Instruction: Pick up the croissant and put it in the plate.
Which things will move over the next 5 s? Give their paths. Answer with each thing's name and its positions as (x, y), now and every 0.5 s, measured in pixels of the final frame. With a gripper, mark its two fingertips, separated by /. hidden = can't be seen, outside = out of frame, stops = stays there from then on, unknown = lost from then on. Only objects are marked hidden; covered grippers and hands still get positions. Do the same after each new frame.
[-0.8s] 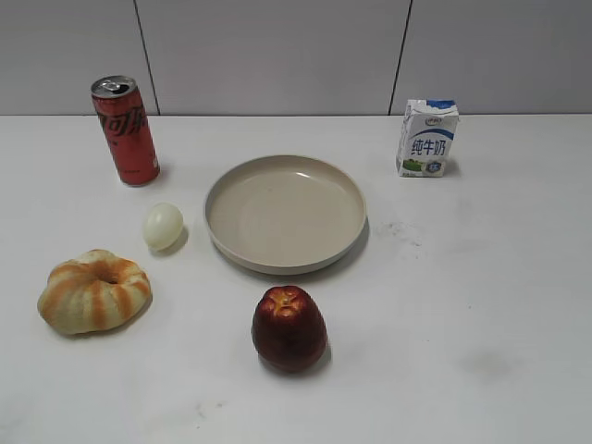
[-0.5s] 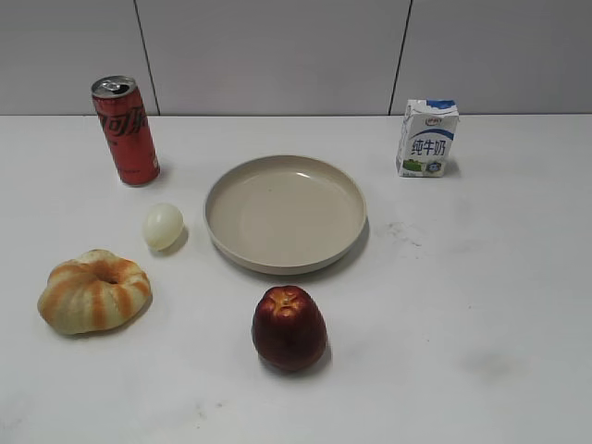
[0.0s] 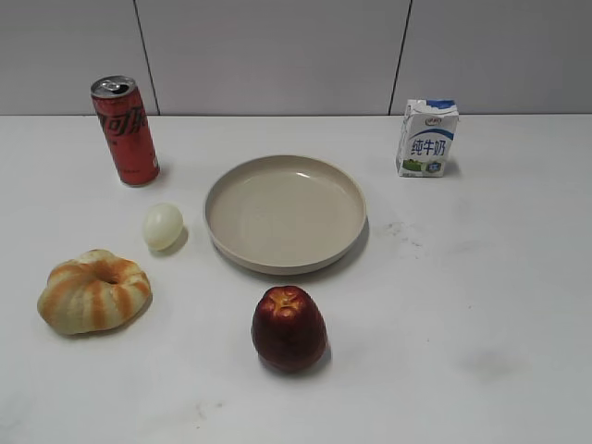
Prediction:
orange-striped croissant: (94, 291) (94, 291) (94, 291) (97, 264) (142, 227) (253, 185) (277, 188) (279, 201) (280, 207) stops
black robot gripper: outside outside (63, 268)/(8, 279) (84, 258)/(38, 266) (132, 230)/(104, 234) (243, 189)/(219, 190) (235, 148)/(195, 143) (196, 108)/(135, 95) outside outside outside

